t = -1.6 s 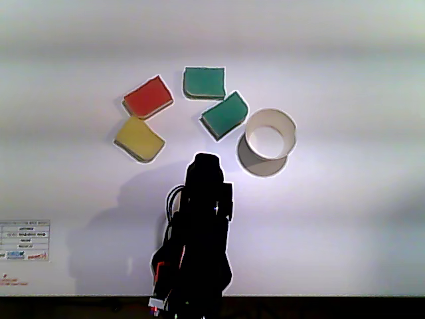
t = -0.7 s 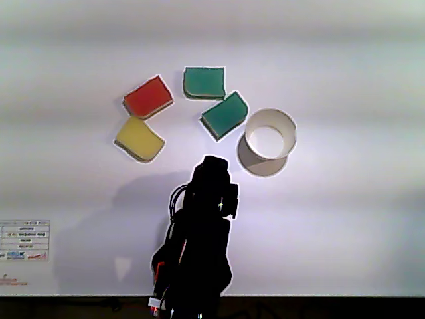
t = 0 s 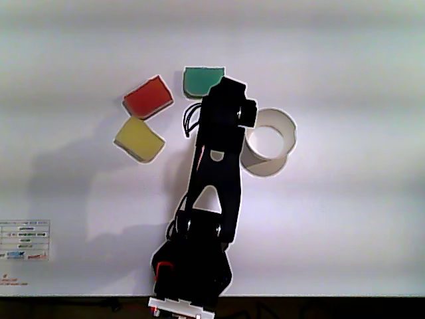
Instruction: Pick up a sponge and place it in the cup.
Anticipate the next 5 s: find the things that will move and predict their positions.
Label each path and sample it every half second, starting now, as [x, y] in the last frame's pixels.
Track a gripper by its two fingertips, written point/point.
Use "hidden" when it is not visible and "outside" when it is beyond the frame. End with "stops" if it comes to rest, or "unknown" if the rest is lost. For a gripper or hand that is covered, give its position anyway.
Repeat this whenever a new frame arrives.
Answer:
green sponge: [205, 82] [205, 82] [205, 82] [205, 82] [205, 82] [205, 82] hidden hidden [212, 48] [237, 90] [262, 124]
black robot gripper: [220, 95]/[226, 97] [214, 89]/[222, 91] [208, 83]/[218, 85] [202, 77]/[219, 81] [196, 72]/[222, 80] [192, 69]/[218, 80] [197, 71]/[214, 81] [202, 67]/[214, 77] [207, 48]/[219, 57] [230, 89]/[244, 98] [254, 123]/[268, 132]

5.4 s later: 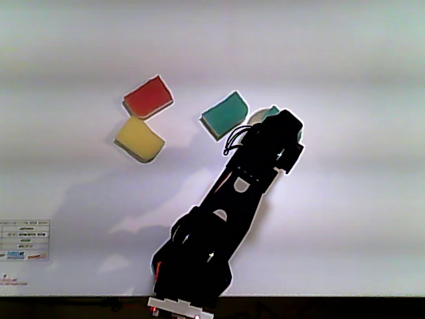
green sponge: [281, 127] [285, 126] hidden hidden hidden hidden [264, 138] stops
black robot gripper: [273, 125]/[287, 134] [276, 124]/[290, 134] [264, 123]/[288, 135] [260, 122]/[287, 135] [254, 122]/[278, 135] [241, 147]/[256, 155] [227, 179]/[234, 182] [226, 179]/[233, 181] [224, 177]/[231, 180] [216, 176]/[222, 178] [207, 174]/[214, 175]

